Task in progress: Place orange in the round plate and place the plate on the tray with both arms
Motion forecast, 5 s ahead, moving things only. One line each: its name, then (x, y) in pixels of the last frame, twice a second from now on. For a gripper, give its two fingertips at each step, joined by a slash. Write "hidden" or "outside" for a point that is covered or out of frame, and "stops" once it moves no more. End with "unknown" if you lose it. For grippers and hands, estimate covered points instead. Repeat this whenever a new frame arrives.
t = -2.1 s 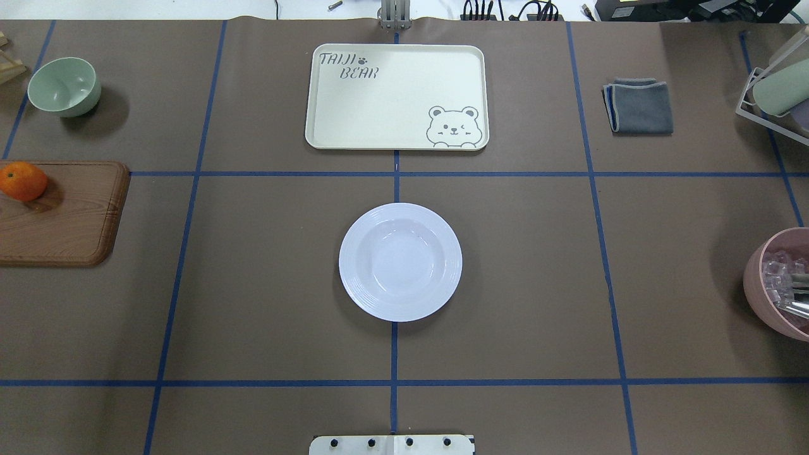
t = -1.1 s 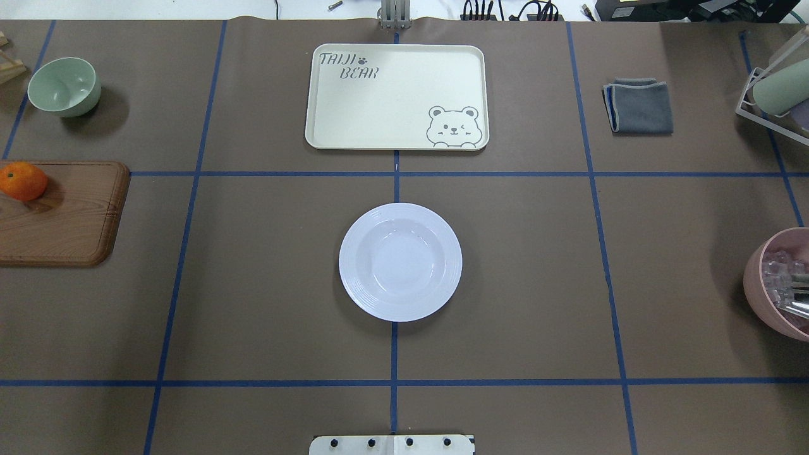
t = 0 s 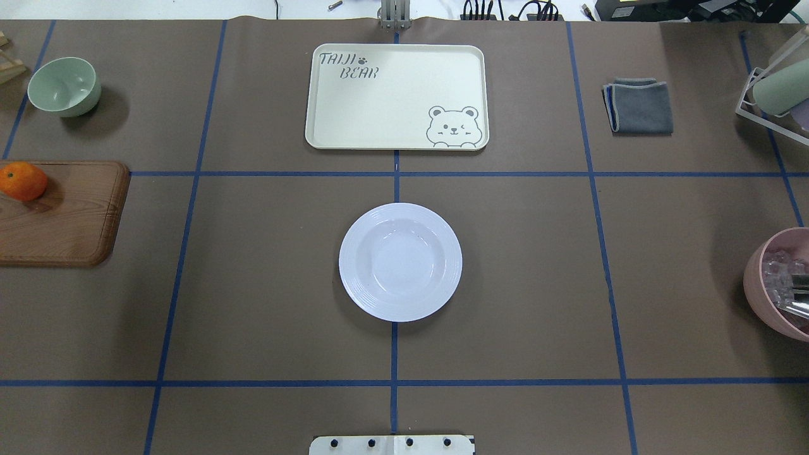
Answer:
orange: (23, 181) (23, 181) (23, 181) (23, 181) (27, 182) (57, 164) (144, 146) (272, 173) (321, 206) (370, 238) (405, 261)
robot's left gripper: outside outside outside/(36, 176) (13, 174)/(52, 188) (27, 179)/(59, 191) (54, 163)/(84, 173) (134, 142)/(165, 144) (271, 175)/(306, 174) (358, 231)/(396, 228) (384, 256)/(422, 254) (385, 261)/(426, 259)
robot's right gripper: outside (777, 150)/outside (769, 152)/outside (768, 153)/outside (767, 154)/outside (767, 154)/outside (766, 154)/outside (764, 154)/outside stops

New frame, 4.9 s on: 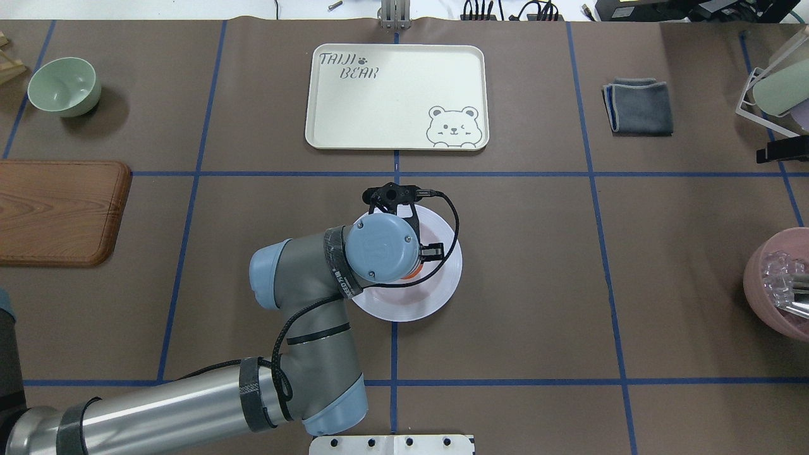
robot's left gripper: (386, 260)/(424, 258) (389, 258)/(436, 257) (332, 198)/(383, 203) (153, 105)/(202, 125) outside outside outside outside outside stops
robot's right gripper: (760, 156)/outside (756, 155)/(804, 155) (717, 140)/(761, 133) (662, 139)/(704, 140) (596, 143)/(634, 160) (543, 175)/(579, 199) (491, 239)/(522, 268) (432, 266)/(462, 297) (423, 273)/(453, 305) (428, 272)/(456, 300) (426, 271)/(448, 293)

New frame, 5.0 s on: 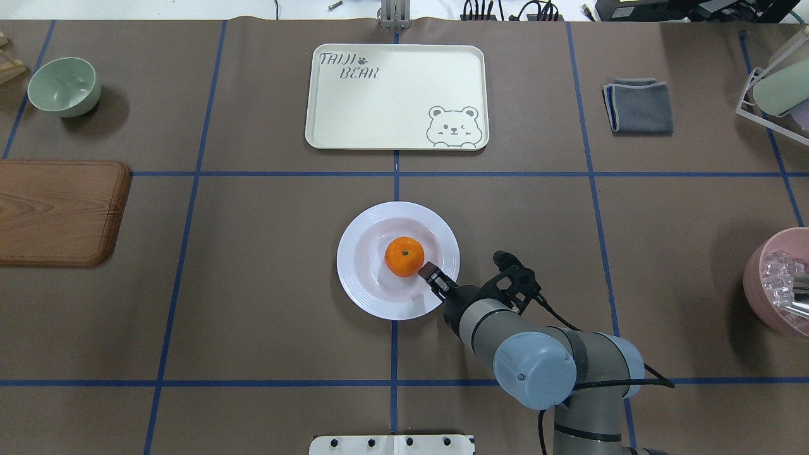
orange: (404, 257) (402, 255) (401, 254) (398, 253) (397, 252) (393, 249) (392, 245) (392, 238) (386, 231) (380, 221) (375, 206)
white round plate: (398, 260) (396, 259) (394, 258) (392, 256) (392, 255) (387, 252) (387, 249) (390, 243) (394, 240) (394, 231) (389, 216)
robot's right gripper: (426, 271)/(448, 293) (424, 271)/(444, 292) (423, 271)/(442, 290) (420, 270)/(438, 288) (419, 272)/(438, 290) (423, 277)/(432, 285) (422, 269)/(430, 277) (428, 256)/(432, 260) (432, 248)/(434, 251) (433, 247)/(435, 250) (427, 235)/(429, 237)

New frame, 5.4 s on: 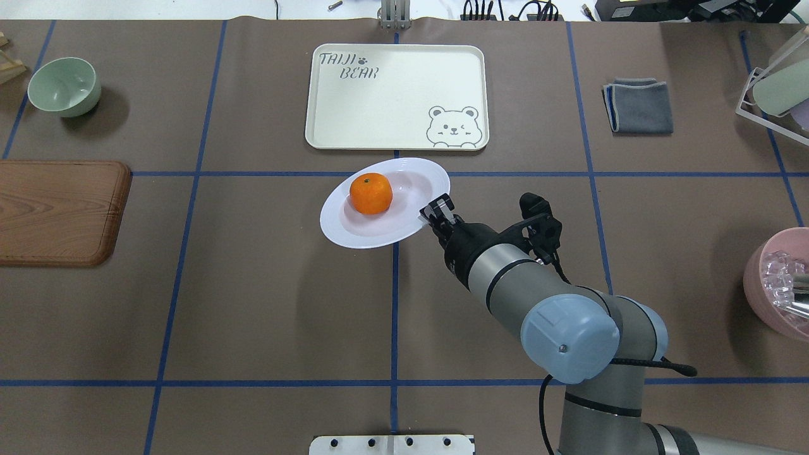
orange: (370, 193) (393, 142) (398, 80) (395, 59) (390, 64) (389, 71) (392, 78) stops
white round plate: (386, 203) (407, 149) (407, 86) (402, 63) (397, 67) (394, 83) (393, 90) stops
robot's right gripper: (426, 210)/(427, 212) (444, 158)/(445, 160) (437, 90)/(437, 93) (423, 67)/(423, 70) (417, 77)/(417, 80) (409, 78)/(413, 91) (414, 76)/(436, 118) (433, 80)/(470, 113) (561, 79)/(613, 87) (761, 93)/outside outside

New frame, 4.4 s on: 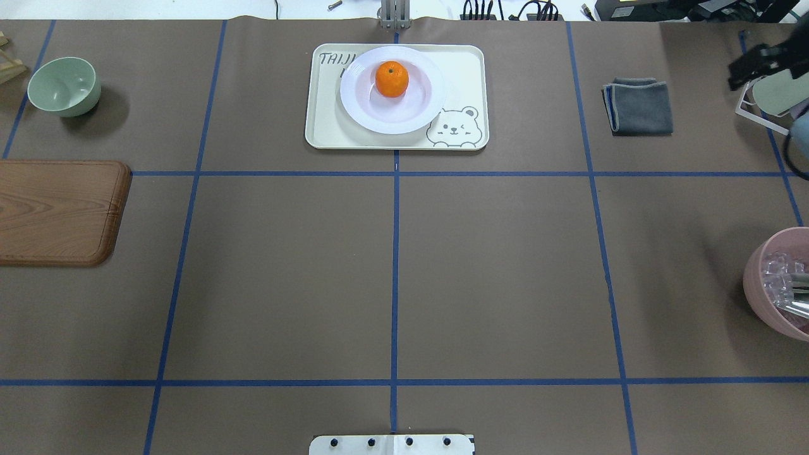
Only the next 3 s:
robot's right gripper: (734, 87)/(791, 76) outside outside stops

